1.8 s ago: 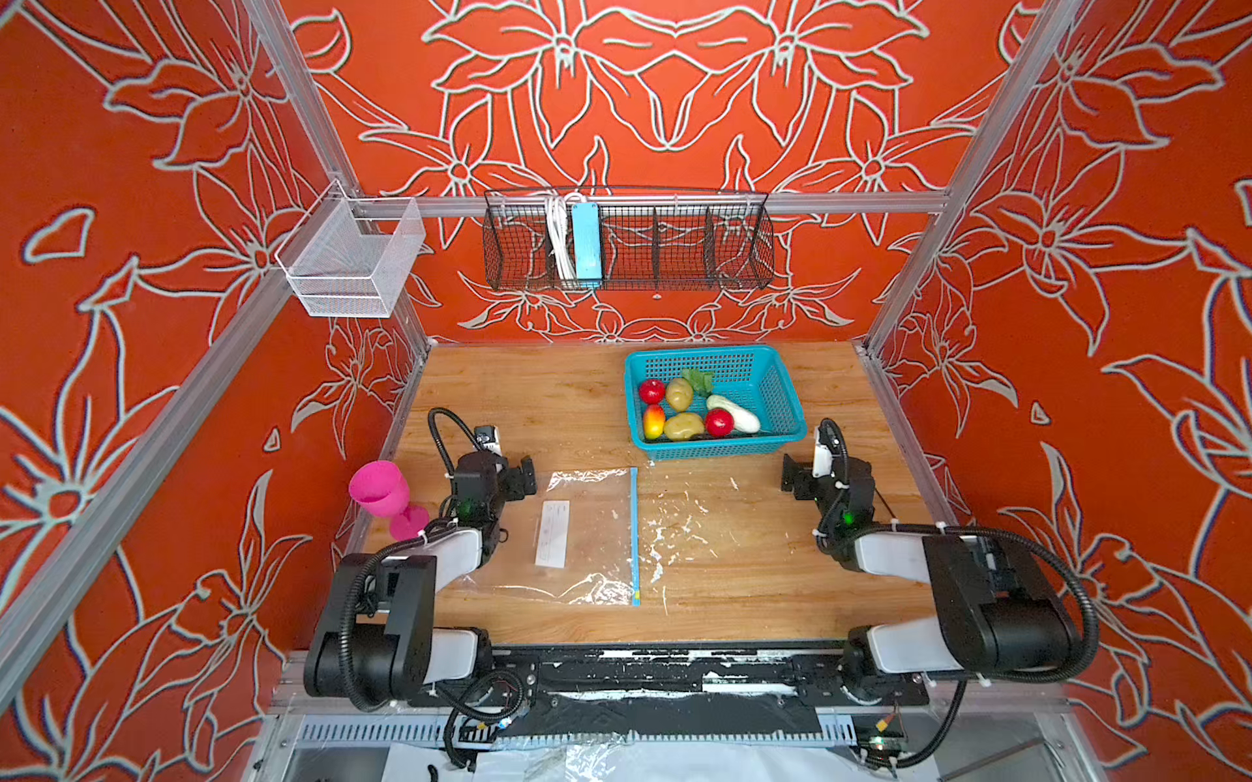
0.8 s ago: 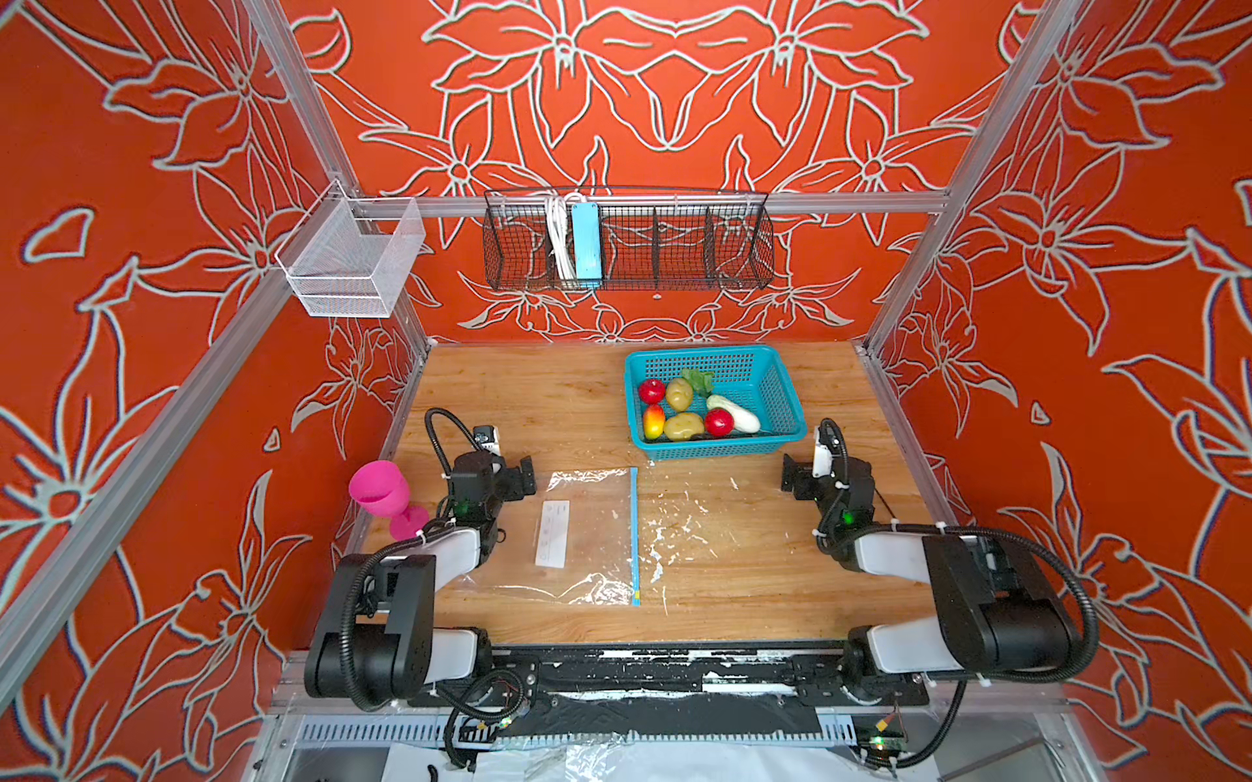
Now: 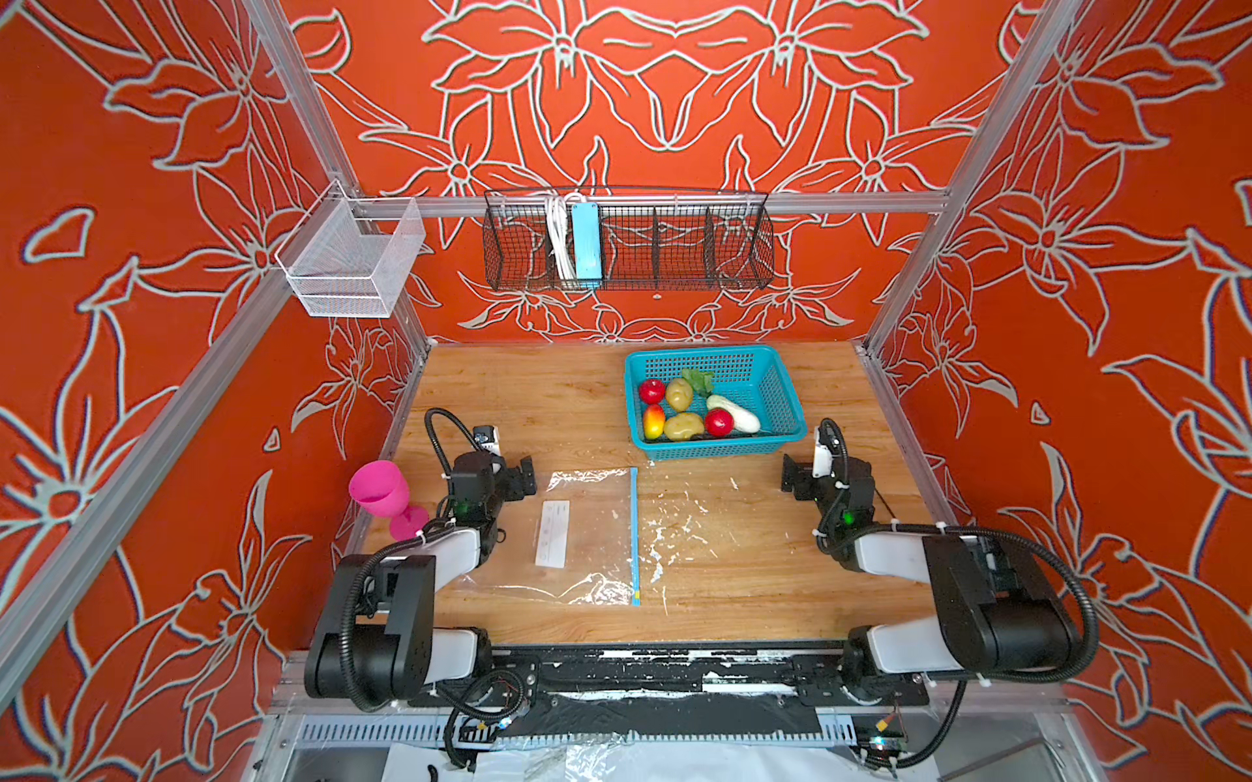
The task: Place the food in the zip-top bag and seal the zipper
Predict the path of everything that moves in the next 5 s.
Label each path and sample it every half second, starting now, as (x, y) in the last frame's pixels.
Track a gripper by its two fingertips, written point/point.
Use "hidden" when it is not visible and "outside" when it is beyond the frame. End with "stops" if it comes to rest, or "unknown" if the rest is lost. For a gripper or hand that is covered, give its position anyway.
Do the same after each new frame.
left gripper: (532, 489)/(528, 469) (520, 487)/(513, 465) (527, 456)/(517, 434) (583, 476)/(578, 455) (615, 510)/(612, 486) (637, 532)/(636, 508) (651, 538)/(651, 515) (648, 543)/(648, 520) (640, 542)/(640, 527) (633, 540)/(633, 532) (628, 533)/(628, 527)

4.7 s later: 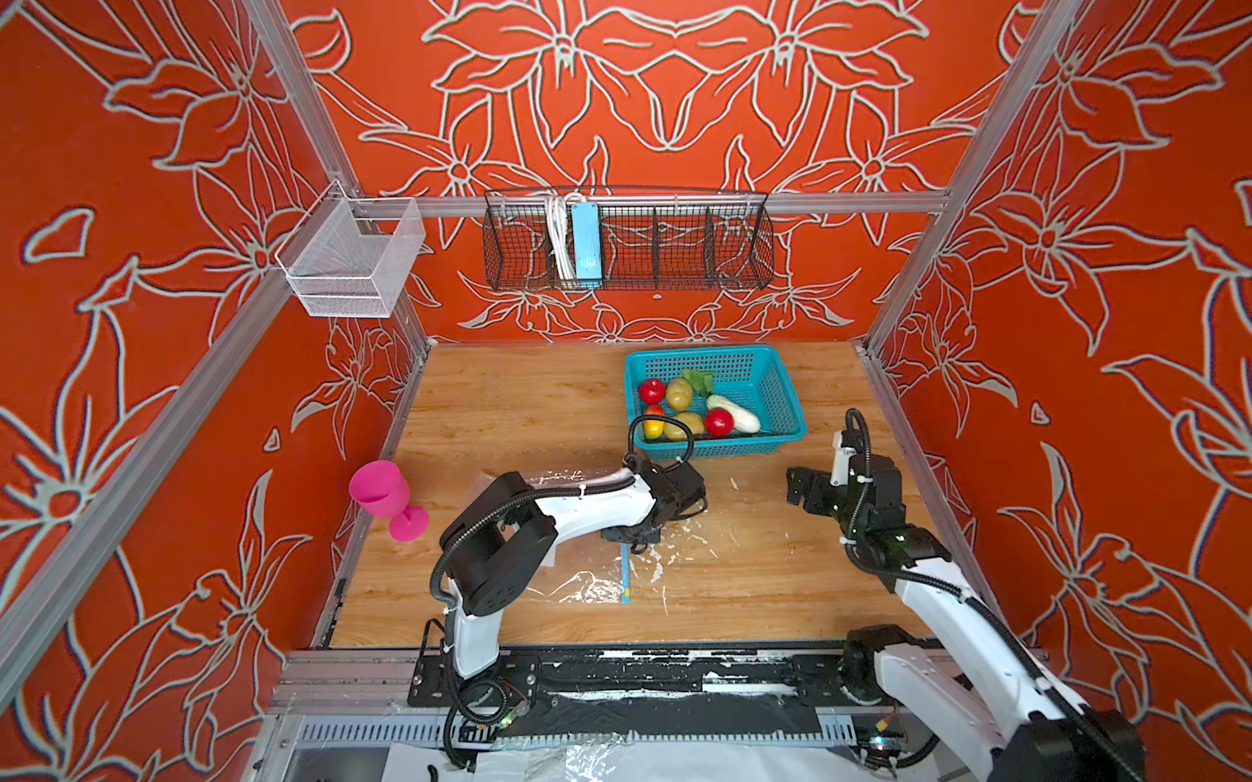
clear zip-top bag with blue zipper: (546, 532) (544, 521) (541, 510) (544, 485) (556, 460) (575, 448) stops
left gripper: (630, 540)/(630, 534) (627, 528)/(627, 522) (624, 516)/(624, 510) (616, 485)/(616, 479) (616, 456)/(616, 450) (623, 441)/(623, 435) (612, 436)/(612, 430) stops
right gripper: (788, 502)/(790, 475) (790, 495)/(792, 468) (791, 488)/(793, 460) (792, 473)/(796, 446) (778, 448)/(783, 421) (757, 425)/(763, 399) (741, 413)/(745, 389) (724, 411)/(728, 387) (710, 416)/(714, 393) (709, 423)/(715, 402) (708, 427)/(716, 407)

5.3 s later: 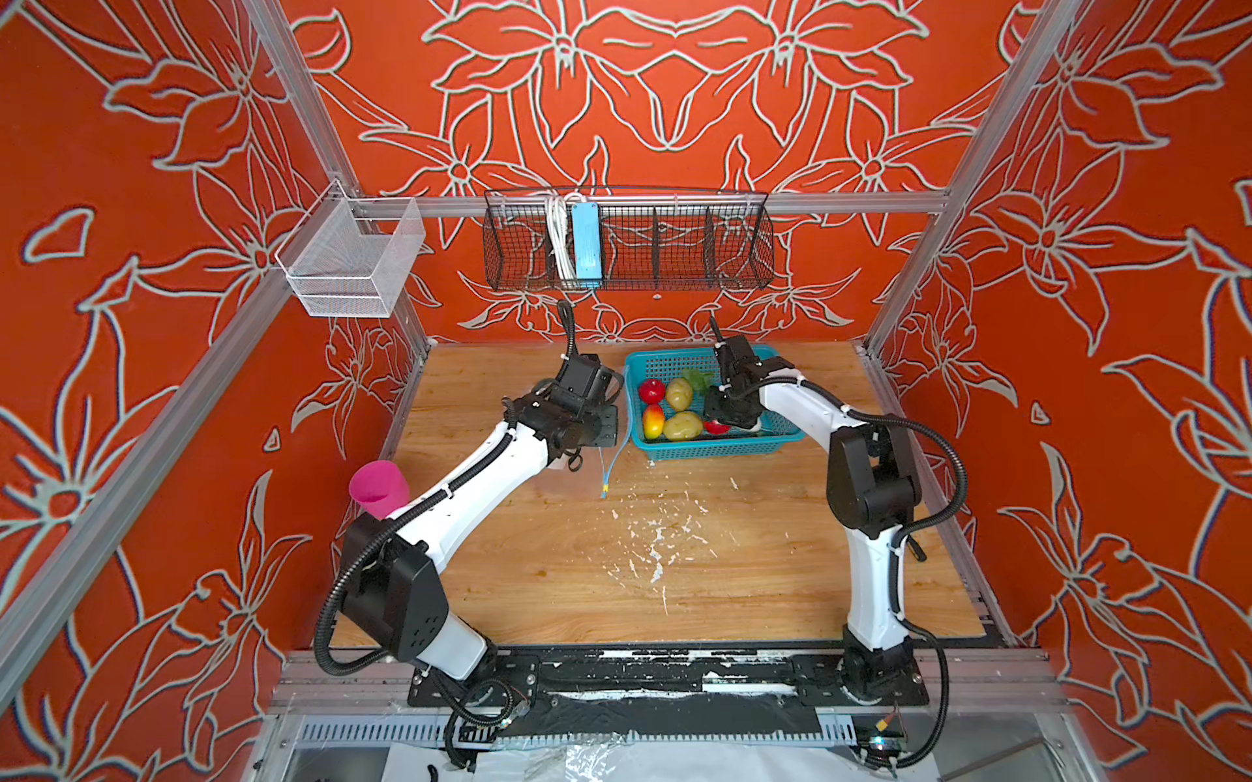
red tomato: (716, 422) (720, 409) (721, 407) (710, 403) (683, 397) (650, 398) (633, 400) (628, 413) (624, 426) (620, 430) (605, 441)
right gripper: (708, 428)/(716, 409) (712, 414)/(718, 393) (713, 413)/(721, 392) (704, 413)/(712, 389) (681, 411)/(687, 385) (648, 414)/(652, 387) (631, 414)/(635, 389) (625, 425)/(629, 402) (618, 440)/(622, 414) (614, 444)/(618, 416) (607, 447)/(609, 415)

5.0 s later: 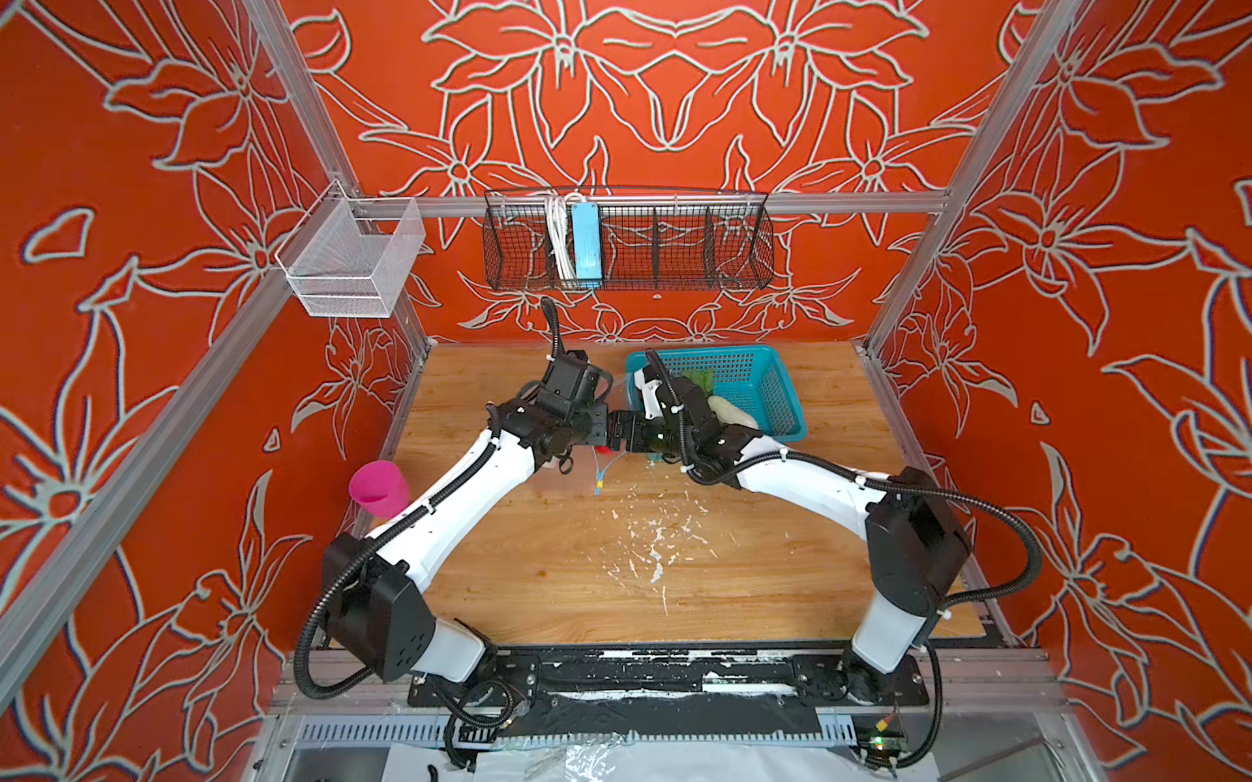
clear zip-top bag with blue zipper: (573, 440) (572, 440) (571, 440) (565, 435) (559, 430) stops
red tomato: (604, 442) (587, 440) (571, 438) (565, 435) (559, 432) (551, 428) stops
left gripper: (597, 438)/(597, 432) (597, 437)/(597, 431) (596, 436)/(596, 430) (587, 433)/(587, 427) stops
right gripper: (606, 448)/(608, 414) (616, 442)/(607, 409) (625, 435)/(608, 404) (645, 427)/(638, 395) (663, 418)/(665, 387) (667, 408)/(671, 378) (671, 399)/(677, 370) (671, 402)/(679, 374) (671, 406)/(680, 378) (681, 407)/(669, 383) (686, 410)/(669, 387)

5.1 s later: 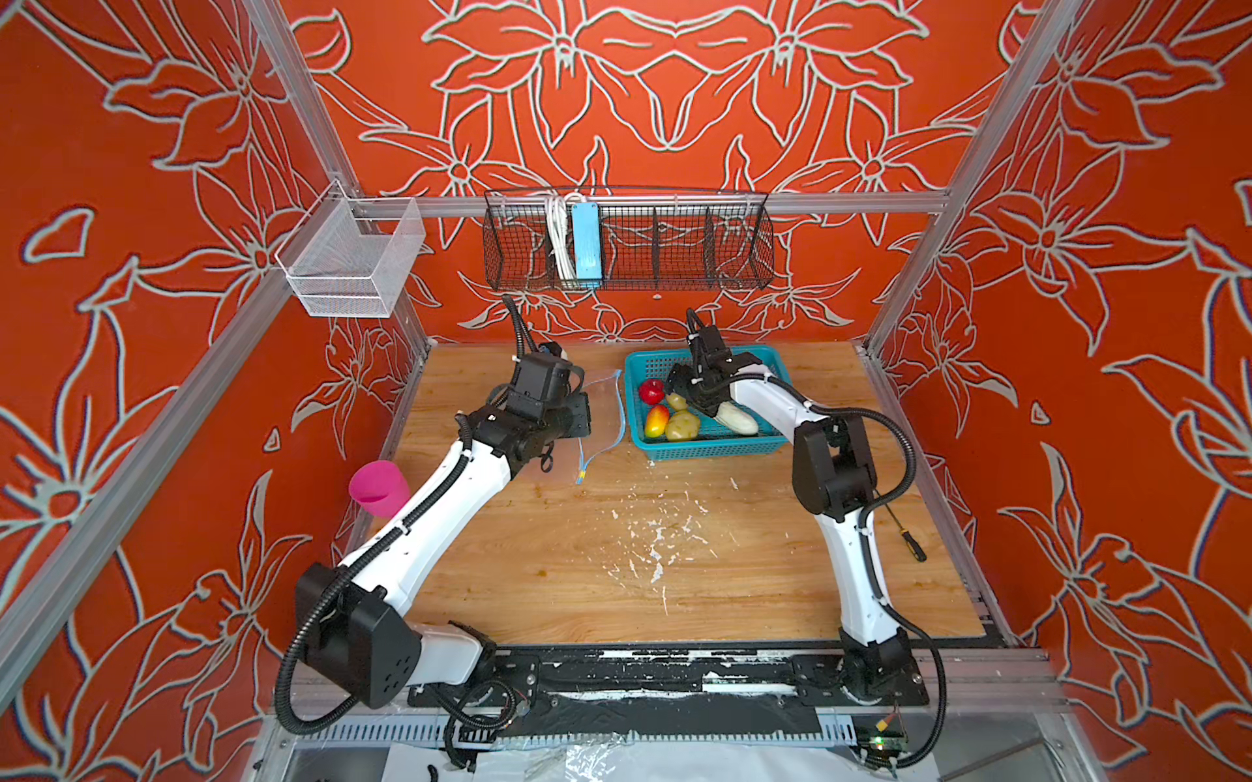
yellow-brown potato: (677, 401) (679, 401) (681, 399) (691, 389) (691, 383) (691, 377) (691, 371) (661, 382) (638, 391) (617, 399) (603, 406)
right gripper: (687, 411)/(669, 387) (688, 411)/(671, 389) (691, 409)/(671, 389) (698, 401)/(675, 383) (698, 400)/(676, 383) (697, 399)/(678, 382) (696, 399)/(679, 381) (669, 415)/(652, 394) (647, 422)/(628, 402) (626, 430)/(608, 411) (611, 434)/(594, 416)

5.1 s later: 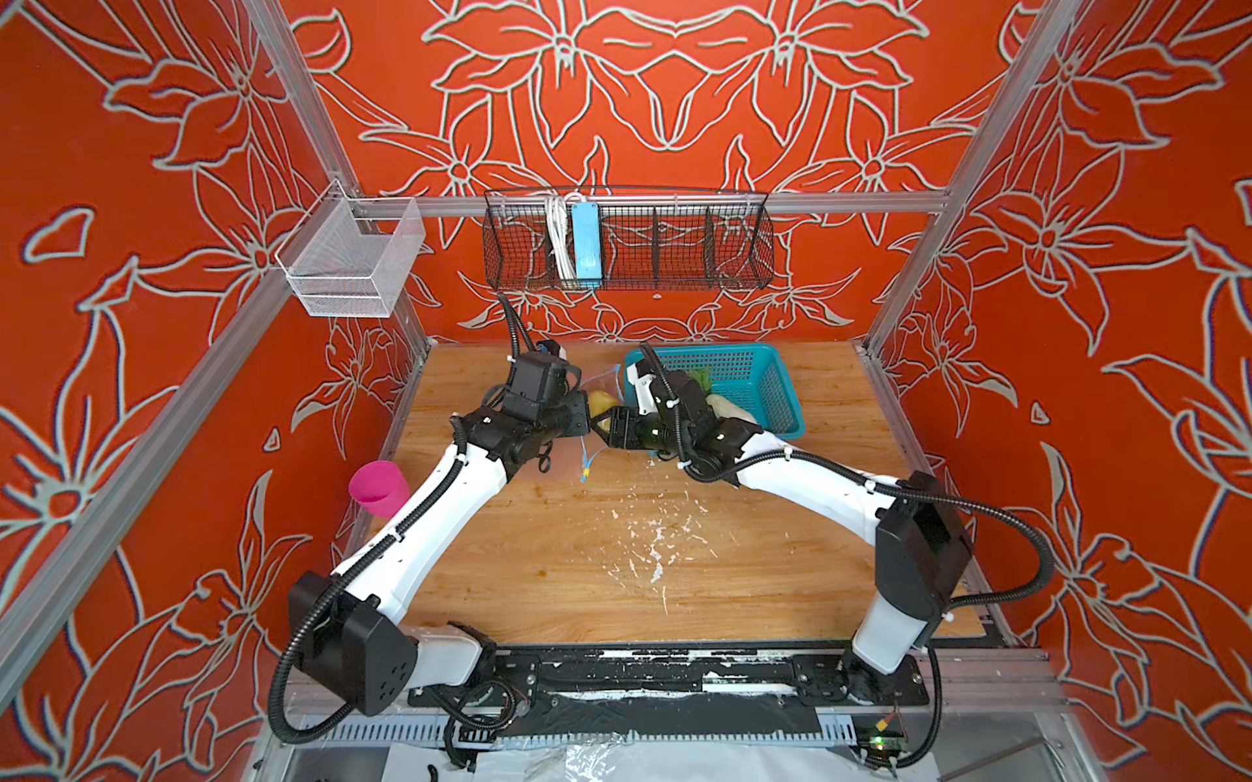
yellow-brown potato: (601, 407) (586, 420) (562, 448) stops
right gripper: (608, 434)/(593, 416) (599, 433)/(590, 408) (603, 438)/(593, 408) (621, 440)/(606, 410) (640, 436)/(628, 411) (651, 418)/(650, 387) (650, 404)/(651, 374) stops

